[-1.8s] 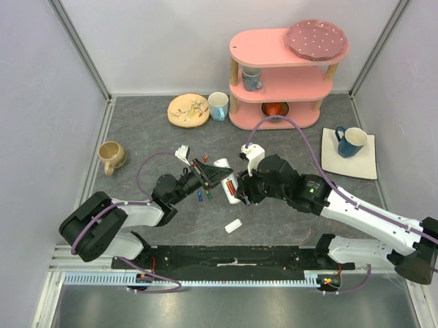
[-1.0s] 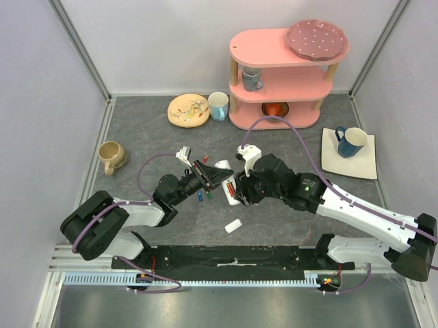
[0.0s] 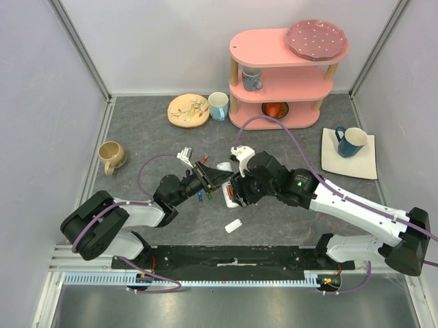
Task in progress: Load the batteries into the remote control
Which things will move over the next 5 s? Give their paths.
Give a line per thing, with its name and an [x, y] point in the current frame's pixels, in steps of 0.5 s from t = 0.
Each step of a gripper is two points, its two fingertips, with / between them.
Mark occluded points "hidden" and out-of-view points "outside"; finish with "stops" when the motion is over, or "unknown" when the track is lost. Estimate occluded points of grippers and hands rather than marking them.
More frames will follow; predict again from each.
robot's right gripper: [232, 199]/[242, 191] [233, 200]/[244, 191] [234, 201]/[245, 191] [235, 202]/[245, 191] [234, 191]/[247, 182] [228, 192]/[239, 187] [229, 195]/[236, 191] [230, 192]/[237, 189] [230, 194]/[236, 191] stops

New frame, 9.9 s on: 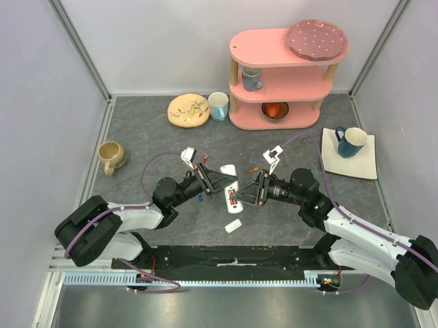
white remote control: [231, 189] [231, 189] [230, 189] [228, 189] [215, 190] [209, 201] stops
red-orange battery: [231, 197] [231, 197] [230, 197] [228, 198] [215, 201] [209, 211] stops
robot's left gripper: [237, 178]/[237, 177] [237, 178]/[237, 177] [238, 180]/[238, 179] [233, 177]/[233, 177] [218, 178]/[219, 179] [214, 190]/[215, 191] [211, 189]/[211, 190] stops
robot's right gripper: [231, 196]/[233, 195] [231, 196]/[233, 195] [229, 197]/[234, 195] [237, 188]/[247, 182] [262, 188]/[278, 186] [265, 183]/[276, 183] [257, 179]/[267, 182] [257, 179]/[267, 183] [259, 178]/[268, 182] [260, 177]/[267, 182] [260, 175]/[264, 177]

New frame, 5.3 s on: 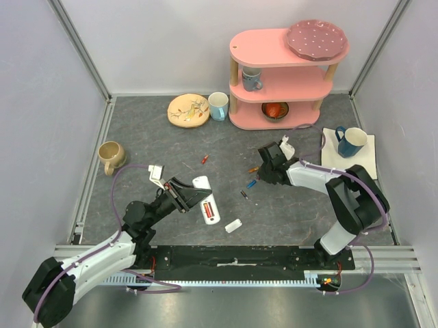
white remote control: [207, 200] [208, 201] [208, 202] [208, 202] [208, 202] [209, 200] [211, 198] [213, 196] [217, 193] [219, 191] [221, 190]
red-orange battery: [207, 210] [208, 211] [208, 211] [209, 212] [209, 212] [210, 210] [212, 207] [214, 205] [217, 201] [220, 199] [221, 198]
purple-blue battery: [263, 180] hidden hidden hidden [266, 180] [264, 179] [260, 178] [257, 177] [246, 181] [232, 187] [224, 191]
robot's left gripper: [211, 188]/[211, 190] [212, 189]/[212, 190] [213, 190]/[213, 191] [212, 190]/[213, 191] [212, 190]/[213, 191] [213, 190]/[213, 191] [213, 191]/[213, 191] [217, 188]/[217, 188] [221, 181]/[221, 180] [224, 180]/[224, 179] [225, 180]/[225, 178]
robot's right gripper: [260, 176]/[261, 177] [262, 178]/[264, 178] [264, 182]/[274, 181] [265, 180]/[272, 179] [264, 177]/[270, 177] [264, 177]/[268, 176] [265, 177]/[266, 177] [262, 168]/[263, 167] [244, 182]/[245, 181] [228, 185]/[229, 185] [223, 188]/[224, 187]

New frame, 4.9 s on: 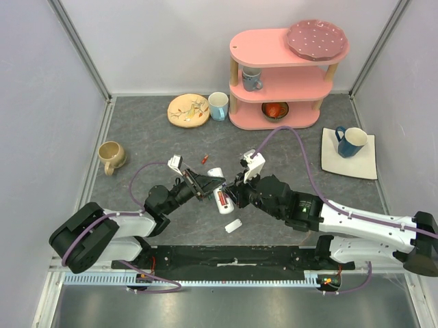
robot's right gripper: [224, 187]/[225, 187] [223, 187]/[224, 187] [224, 188]/[224, 188] [225, 192]/[225, 192] [224, 193]/[227, 192] [225, 194]/[230, 191] [232, 192]/[239, 189] [228, 187]/[244, 183] [226, 184]/[238, 185] stops

